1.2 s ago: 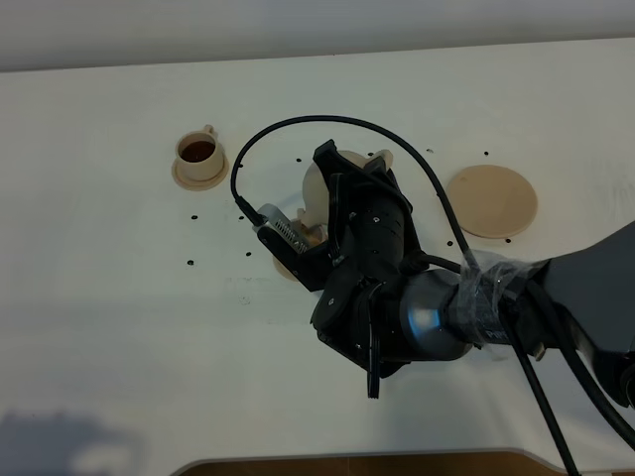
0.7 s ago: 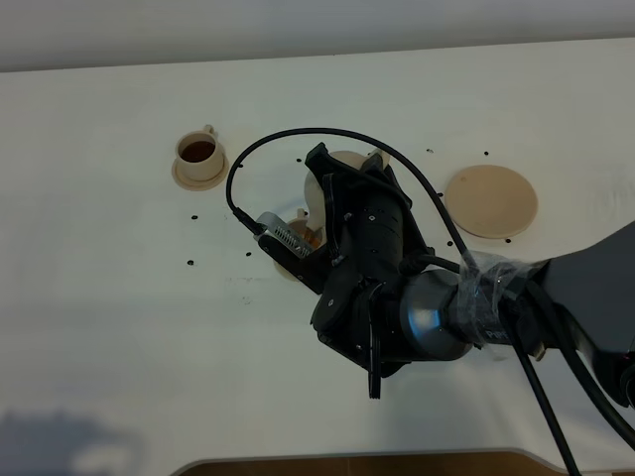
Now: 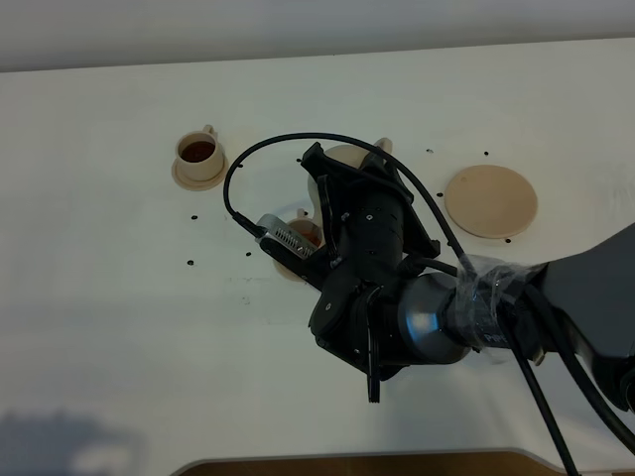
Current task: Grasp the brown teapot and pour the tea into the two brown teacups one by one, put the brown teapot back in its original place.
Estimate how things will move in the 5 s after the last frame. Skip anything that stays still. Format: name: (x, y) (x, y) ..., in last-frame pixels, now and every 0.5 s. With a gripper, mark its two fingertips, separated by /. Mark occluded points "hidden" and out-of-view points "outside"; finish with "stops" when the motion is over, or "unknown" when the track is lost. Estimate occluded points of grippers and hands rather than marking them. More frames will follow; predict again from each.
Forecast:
brown teapot: (347, 188) (344, 186) (341, 184) (340, 185) (340, 186) (342, 188) (354, 182) (375, 186) (371, 234) (387, 235) (431, 200)
black robot gripper: (376, 148)/(392, 160) (371, 143)/(387, 154) (366, 140)/(383, 151) (363, 140)/(380, 150) (362, 141)/(378, 151) (369, 147)/(384, 159) (393, 152)/(404, 165) (417, 181)/(423, 194) (399, 262)/(411, 266) (407, 281)/(423, 279) (449, 250)/(466, 246)

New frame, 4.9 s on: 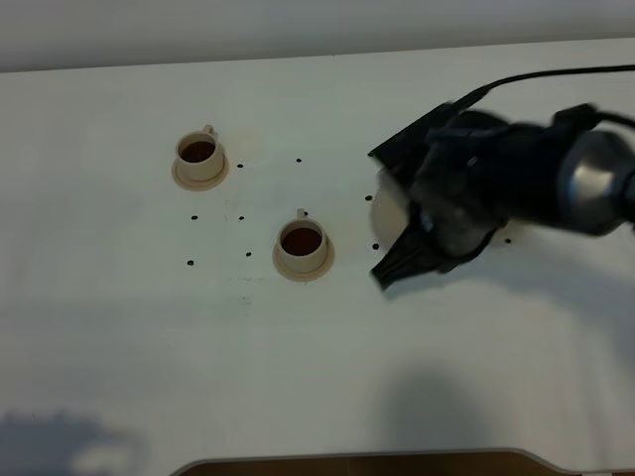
brown teapot: (418, 203) (500, 180) (507, 182) (501, 185) (494, 190) stops
black robot gripper: (437, 255)/(453, 251) (513, 226)/(530, 222) (519, 226)/(536, 223) (512, 230)/(530, 226) (507, 234)/(533, 227) (516, 233)/(560, 224) (549, 245)/(606, 232) outside outside outside outside

